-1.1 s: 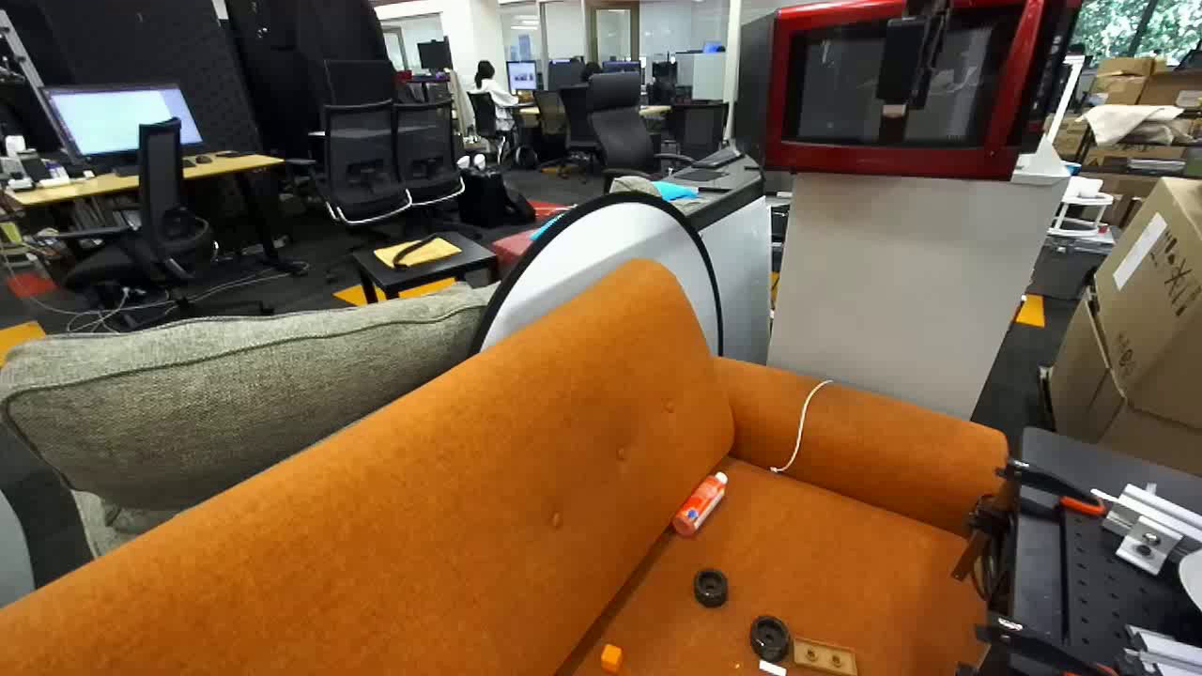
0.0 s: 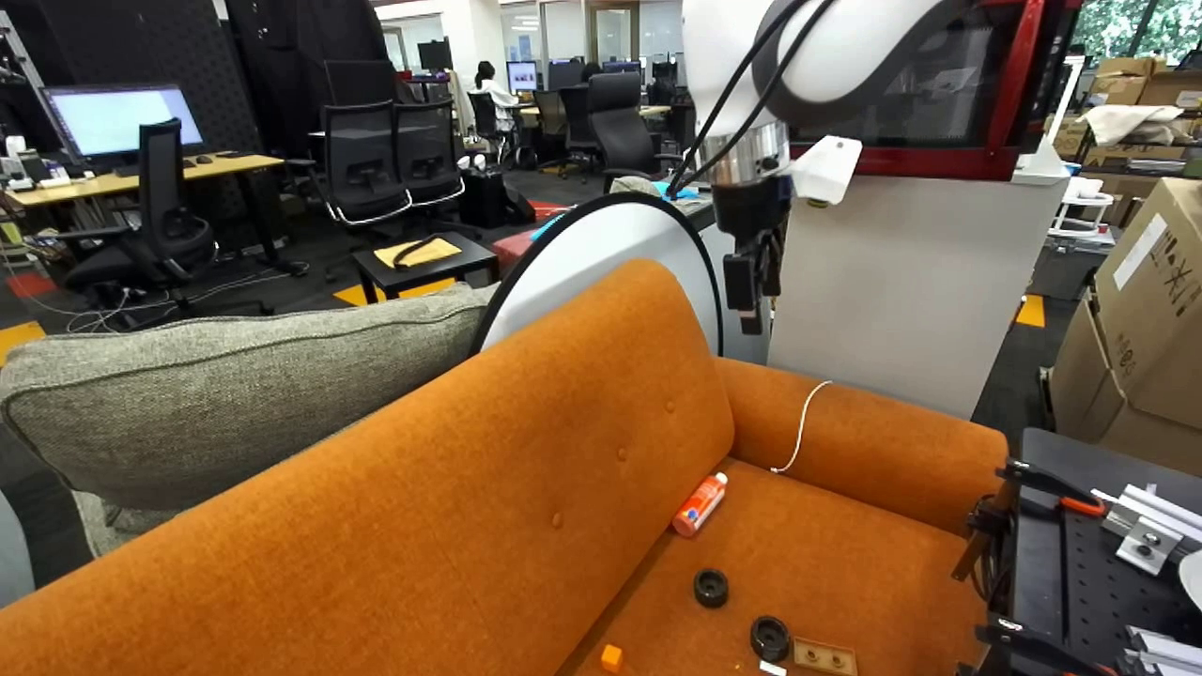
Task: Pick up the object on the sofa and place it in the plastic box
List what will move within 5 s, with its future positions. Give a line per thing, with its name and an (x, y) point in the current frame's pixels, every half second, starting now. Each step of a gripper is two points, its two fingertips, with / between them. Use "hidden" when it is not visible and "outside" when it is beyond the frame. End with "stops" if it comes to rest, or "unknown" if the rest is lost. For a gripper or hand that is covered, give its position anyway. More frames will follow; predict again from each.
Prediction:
gripper: (769, 292)/(753, 327) (763, 300)/(747, 334) (767, 322)/(750, 356) (792, 432)/(773, 466) (800, 456)/(780, 490) (805, 478)/(788, 515) (828, 532)/(818, 575) (831, 541)/(820, 583) (838, 552)/(828, 596) (841, 585)/(832, 631) (850, 605)/(843, 653)

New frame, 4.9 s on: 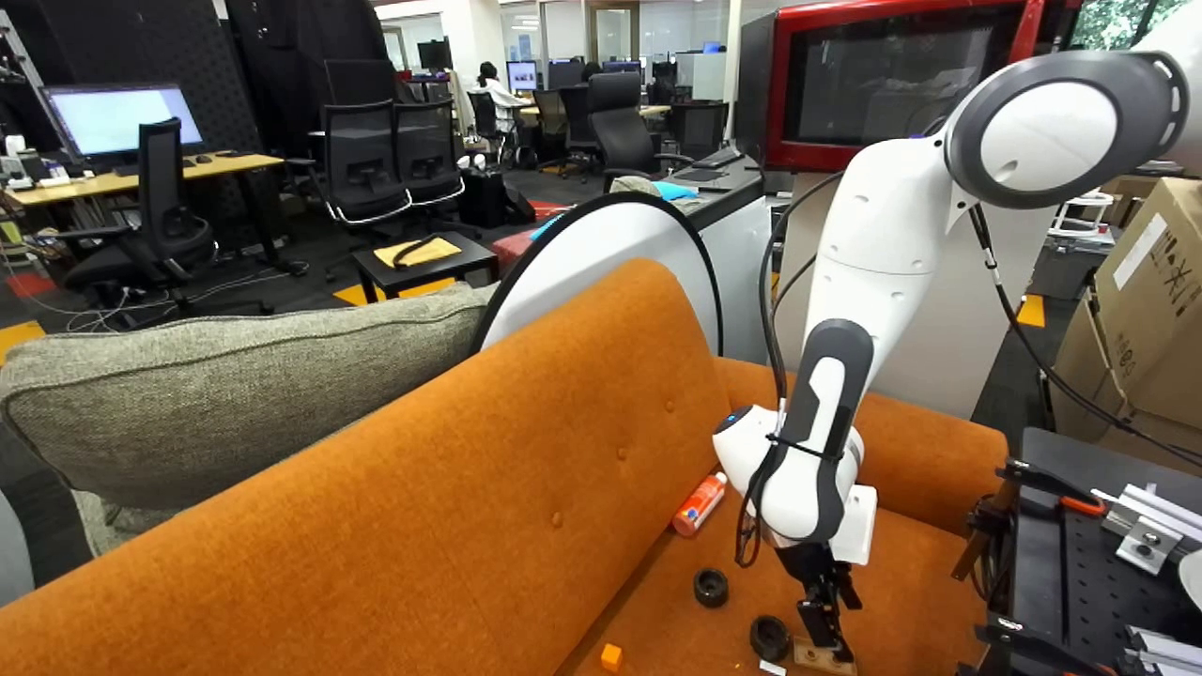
gripper: (852, 607)/(846, 655) (851, 607)/(846, 656) (858, 632)/outside (842, 632)/outside (831, 632)/outside (831, 639)/(833, 674) (833, 640)/(833, 665) (852, 597)/(851, 619) (797, 582)/(795, 605) (744, 616)/(748, 648) outside

